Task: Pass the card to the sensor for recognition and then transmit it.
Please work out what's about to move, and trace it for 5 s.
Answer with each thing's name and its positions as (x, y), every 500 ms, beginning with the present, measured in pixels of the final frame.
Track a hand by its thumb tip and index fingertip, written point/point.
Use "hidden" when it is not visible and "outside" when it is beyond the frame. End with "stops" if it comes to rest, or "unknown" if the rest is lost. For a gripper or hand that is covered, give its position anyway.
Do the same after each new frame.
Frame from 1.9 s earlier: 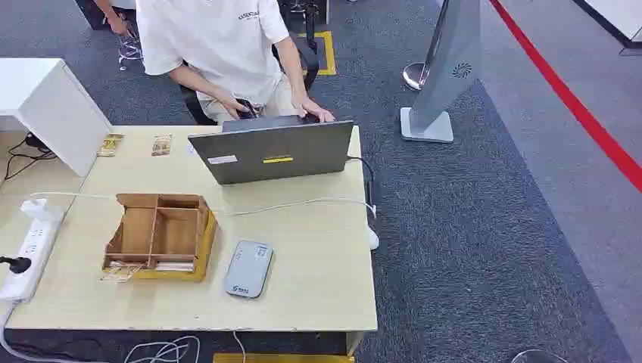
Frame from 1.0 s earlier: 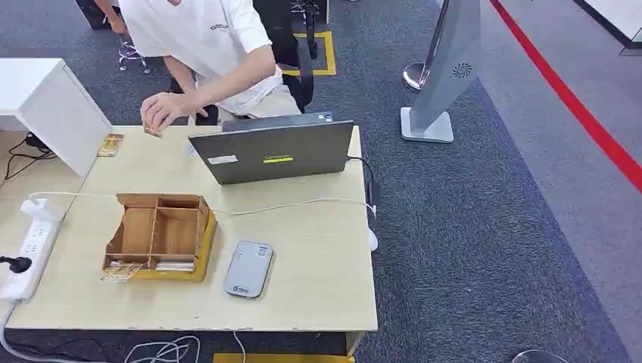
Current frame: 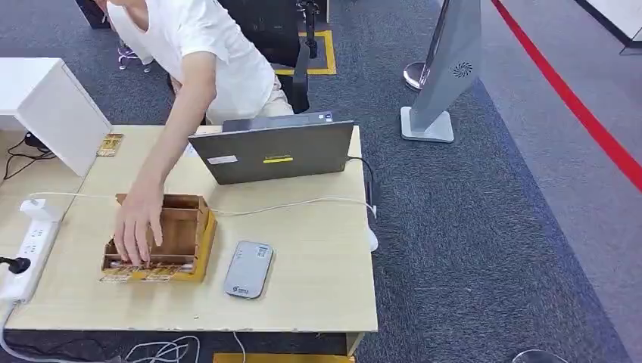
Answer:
white ID card: (196, 148) (194, 146) (192, 127) (187, 119) (179, 134) (123, 120) (60, 147) (77, 137) (94, 127) (116, 128) (162, 175)
left robot hand: outside outside outside outside outside (27, 207)/(0, 221) (65, 165)/(25, 160) (79, 151)/(52, 146) (92, 138)/(78, 131) (113, 135)/(109, 128) (160, 179)/(158, 172)
human hand on the left: outside (210, 104)/(203, 121) (206, 106)/(198, 118) (208, 104)/(197, 115) (213, 107)/(204, 120) (216, 119)/(210, 126) (211, 118)/(205, 126) (214, 113)/(208, 121) (217, 108)/(212, 116) (218, 105)/(212, 113) (208, 113)/(197, 119)
human hand on the right: (137, 255)/(124, 260) (185, 164)/(177, 169) (201, 118)/(195, 120) (191, 119)/(184, 128) (188, 128)/(186, 134) (133, 118)/(124, 117) (82, 137)/(72, 132) (134, 123)/(129, 124) (185, 109)/(185, 115) (229, 98)/(233, 108) (239, 96)/(244, 108)
bystander's hand: outside (131, 32)/(126, 37) (131, 32)/(126, 37) (129, 33)/(125, 38) (126, 32)/(121, 36) (125, 32)/(120, 36) (126, 29)/(121, 33) (124, 28)/(119, 32) (121, 26)/(116, 31) (119, 26)/(115, 31) (124, 28)/(120, 33)

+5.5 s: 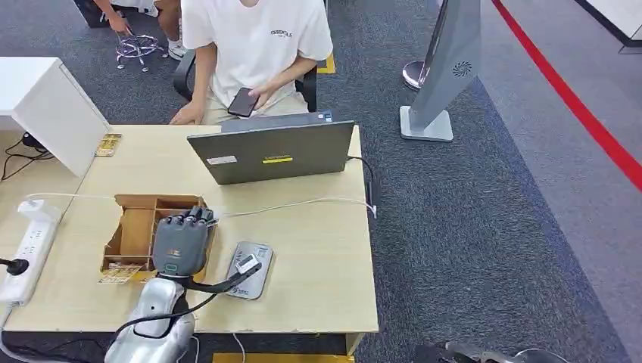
white ID card: (207, 222) (229, 227) (250, 253) (235, 212) (167, 86) hidden (160, 154) stops
left robot hand: (208, 224)/(208, 216) (229, 233)/(230, 225) (250, 259)/(253, 252) (233, 218)/(235, 210) (163, 92)/(162, 83) (114, 60)/(111, 50) (143, 118)/(136, 68) (173, 204)/(169, 161) (201, 276)/(220, 236) (209, 306)/(236, 270) (194, 303)/(217, 267)
right robot hand: (441, 359)/(447, 345) (441, 359)/(448, 345) (443, 361)/(449, 348) (444, 361)/(450, 351) (439, 354)/(444, 341) (437, 348)/(442, 332) (440, 355)/(446, 341) outside outside outside outside
human hand on the left: (199, 121)/(183, 125) (192, 124)/(176, 127) (192, 124)/(177, 127) (173, 122)/(157, 124) (157, 72)/(149, 70) (121, 54)/(111, 48) (149, 125)/(140, 128) (155, 147)/(149, 151) stops
human hand on the right: (250, 93)/(255, 107) (258, 97)/(262, 109) (262, 100)/(264, 111) (264, 102)/(267, 111) (265, 104)/(268, 112) (266, 103)/(269, 111) (265, 102)/(268, 111) stops

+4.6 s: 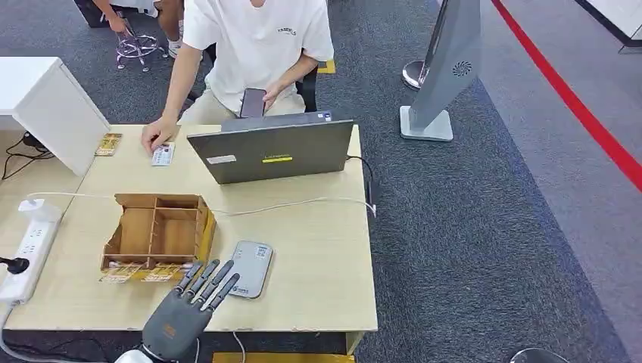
left robot hand: (210, 310)/(237, 275) (191, 302)/(213, 265) (179, 291)/(188, 241) (175, 285)/(182, 233) (172, 279)/(176, 225) (172, 278)/(176, 224) (172, 278)/(175, 224) (170, 277)/(171, 220) (171, 274)/(171, 225) (170, 267)/(169, 250) (168, 263)/(169, 253)

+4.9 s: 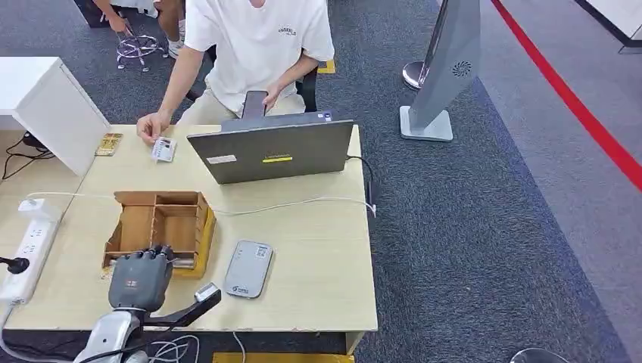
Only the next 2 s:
yellow card: (166, 264) (166, 259) (166, 255) (126, 143) hidden
left robot hand: (167, 264)/(169, 254) (169, 261)/(169, 251) (169, 259)/(167, 249) (127, 148)/(123, 137) (101, 81)/(96, 70)
human hand on the left: (154, 138)/(151, 142) (154, 140)/(151, 146) (155, 141)/(154, 148) (128, 113)/(124, 98) (109, 94)/(101, 72)

